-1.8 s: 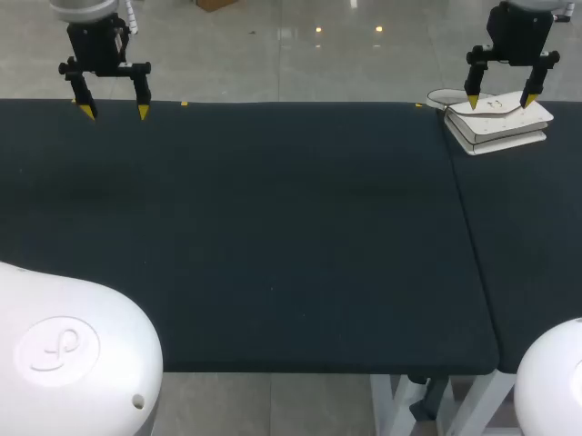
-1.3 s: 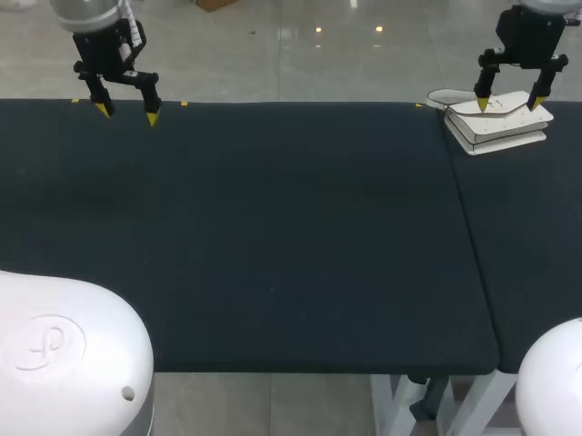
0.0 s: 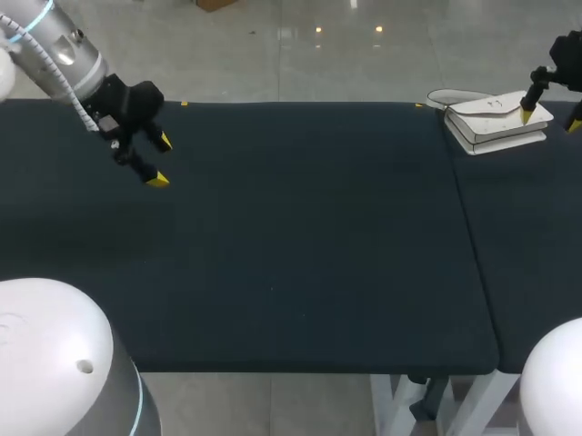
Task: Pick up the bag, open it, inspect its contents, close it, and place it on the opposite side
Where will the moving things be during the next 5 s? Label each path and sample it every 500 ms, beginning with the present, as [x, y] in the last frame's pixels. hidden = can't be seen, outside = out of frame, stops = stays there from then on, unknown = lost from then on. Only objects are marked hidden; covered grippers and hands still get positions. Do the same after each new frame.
robot's left gripper: [163, 162] [168, 161] [168, 160] [171, 165] [177, 168] stops
robot's right gripper: [549, 123] [558, 124] [559, 125] [561, 119] [561, 111] [548, 106] [545, 107] [538, 112] [558, 103] [565, 107] [560, 107]

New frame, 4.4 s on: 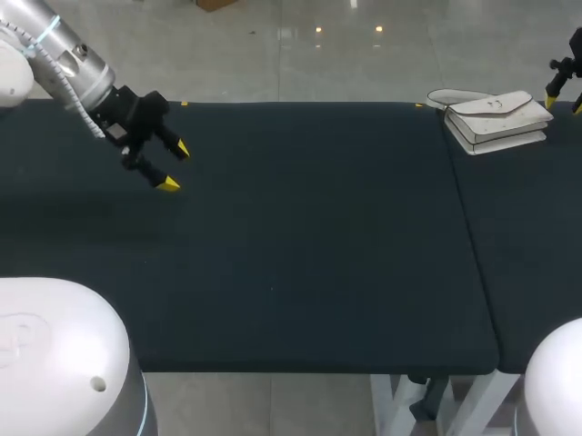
white handbag: [496, 121] [496, 121] [496, 121] [496, 121] [492, 121] [489, 123] [486, 125] [486, 125] [481, 127] [472, 129] [463, 132]
robot's right gripper: [565, 106] [562, 107] [552, 107] [545, 112] [542, 115] [538, 121] [539, 119] [535, 121] [531, 124] [521, 126] [510, 131]

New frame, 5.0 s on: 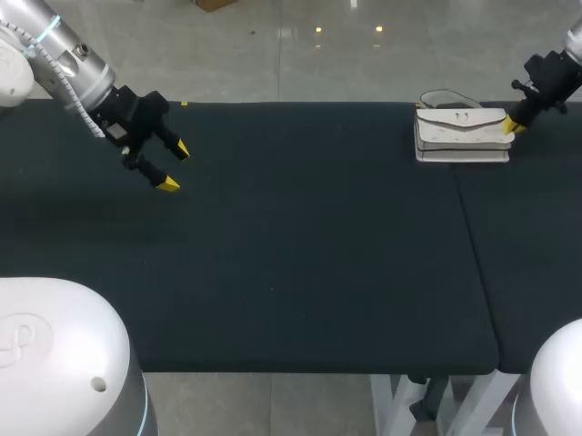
white handbag: [463, 132] [447, 140] [439, 142] [433, 146] [424, 149] [400, 155] [382, 162] [377, 164] stops
robot's right gripper: [510, 131] [495, 137] [485, 140] [478, 142] [473, 141] [446, 141] [428, 146] [443, 142] [437, 134] [427, 143] [422, 148]

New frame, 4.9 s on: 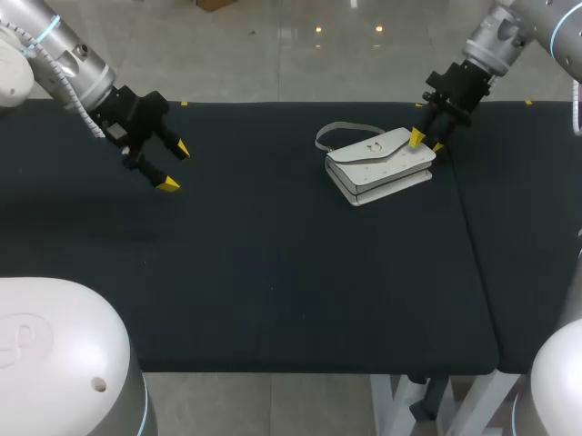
white handbag: [377, 164] [380, 164] [388, 166] [393, 175] [394, 180] [383, 181] [358, 185] [334, 189] [310, 193] [289, 197] [272, 199]
robot's right gripper: [423, 147] [420, 150] [434, 154] [438, 169] [440, 175] [427, 180] [403, 189] [374, 197] [354, 196] [334, 203] [316, 205]

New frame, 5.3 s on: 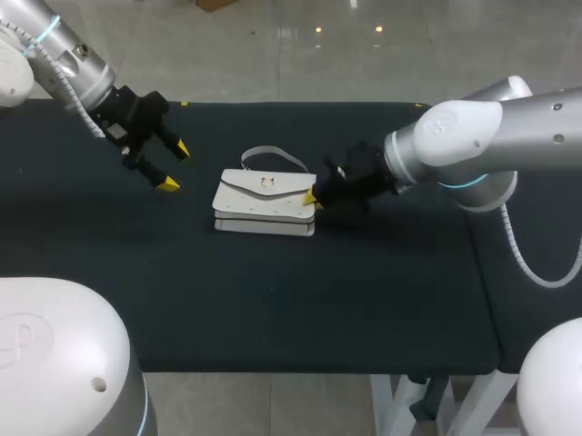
robot's left gripper: [177, 168] [177, 168] [177, 168] [177, 168] [189, 165] [200, 161] [202, 161] [220, 166] [235, 165] [242, 164] [243, 165]
robot's right gripper: [310, 204] [317, 198] [329, 182] [328, 182] [314, 170] [308, 188] [304, 197] [299, 213] [295, 214] [297, 212] [299, 207]

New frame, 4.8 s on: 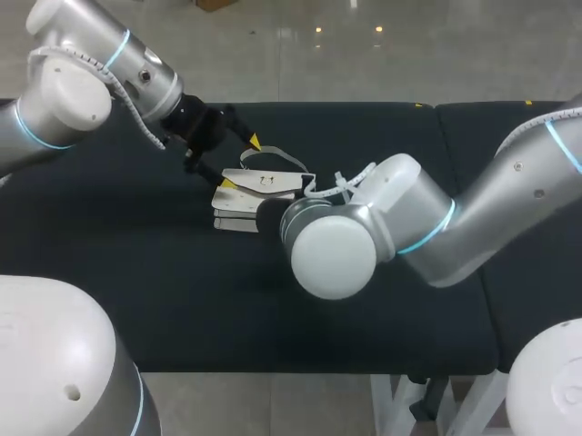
robot's left gripper: [243, 164] [244, 166] [246, 166] [243, 178] [244, 178] [251, 174] [248, 155] [249, 149] [248, 159] [257, 155] [261, 153]

